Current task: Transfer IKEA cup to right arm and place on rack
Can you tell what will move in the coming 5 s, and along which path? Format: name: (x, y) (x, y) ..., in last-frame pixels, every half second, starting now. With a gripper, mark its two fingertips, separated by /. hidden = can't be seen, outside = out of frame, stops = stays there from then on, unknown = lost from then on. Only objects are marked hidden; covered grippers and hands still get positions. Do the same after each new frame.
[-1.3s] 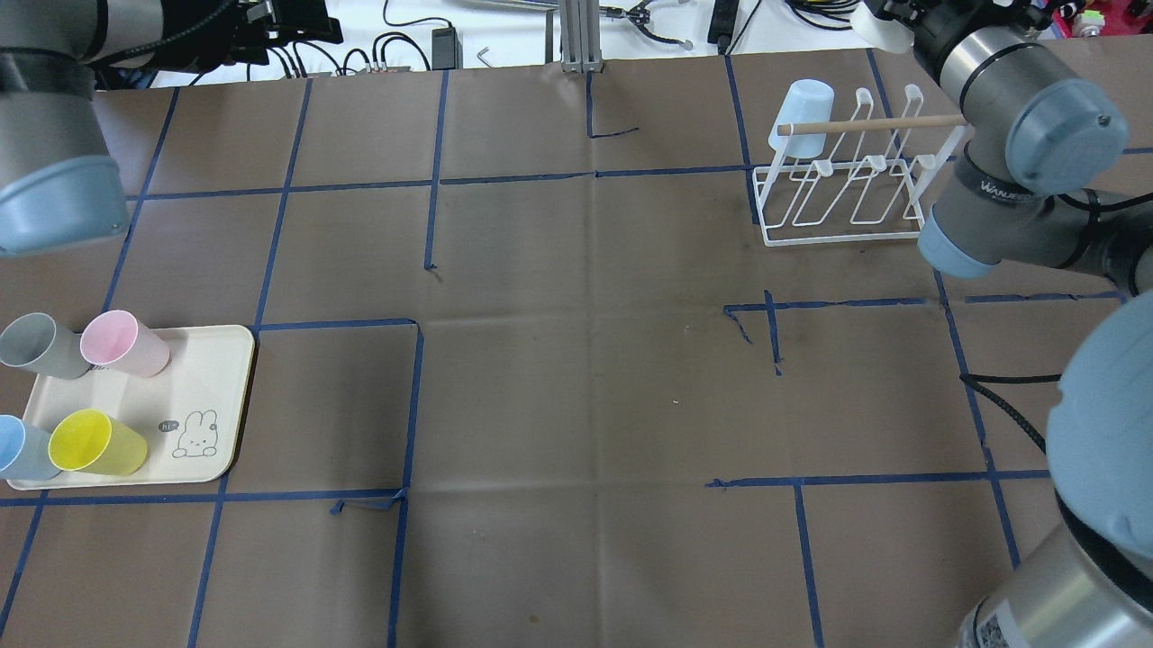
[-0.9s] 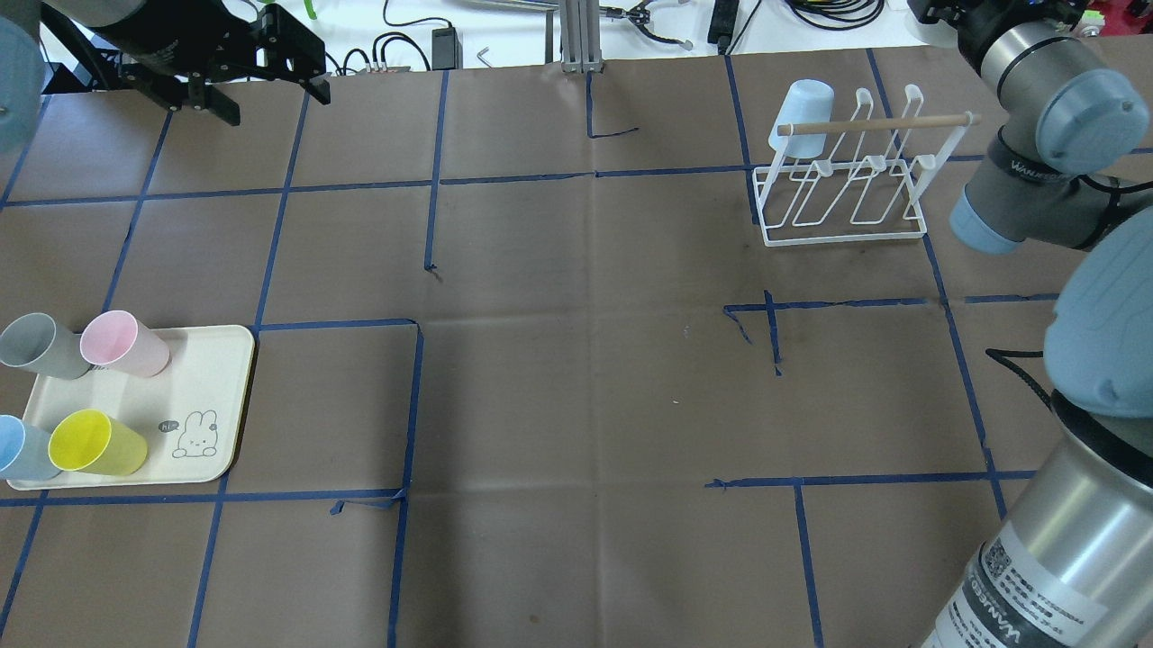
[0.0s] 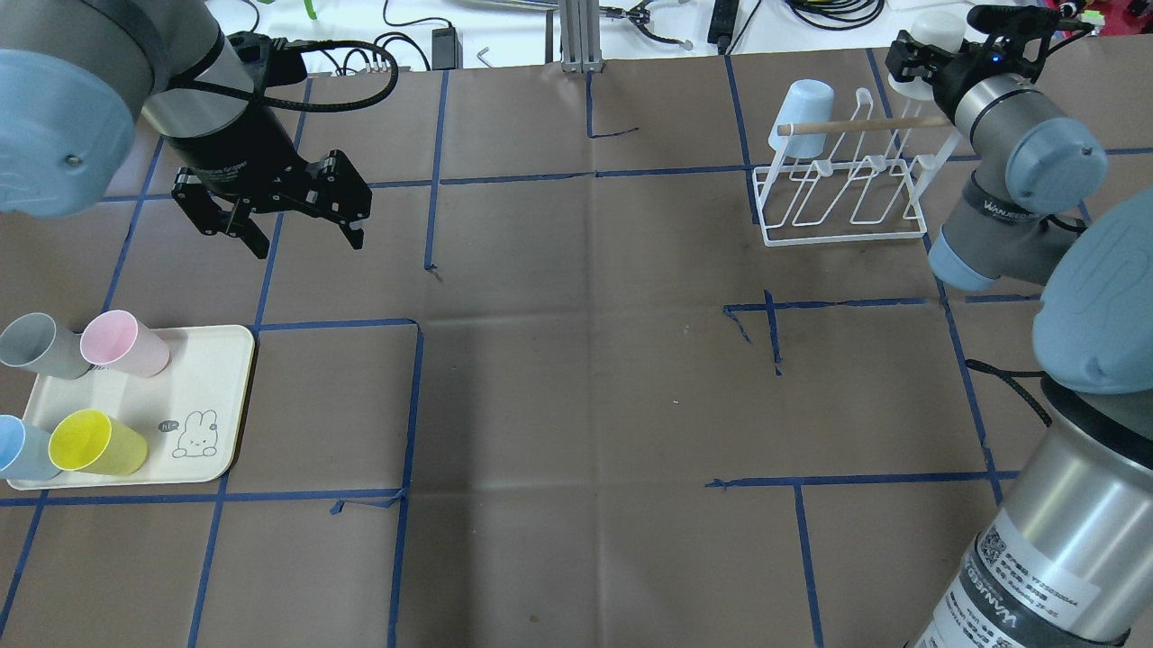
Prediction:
white cup: (919, 63) (916, 74) (906, 95) (895, 117) (895, 117) (895, 117) hidden hidden hidden hidden hidden
robot's left gripper: (269, 252)/(355, 243) (259, 237)/(346, 231) (255, 228)/(343, 222) stops
robot's right gripper: (902, 39)/(949, 42) (894, 59)/(940, 62) (889, 58)/(954, 62) (915, 1)/(987, 5) outside/(950, 9) (807, 90)/(887, 112) (785, 203)/(885, 215) (794, 242)/(899, 247) stops

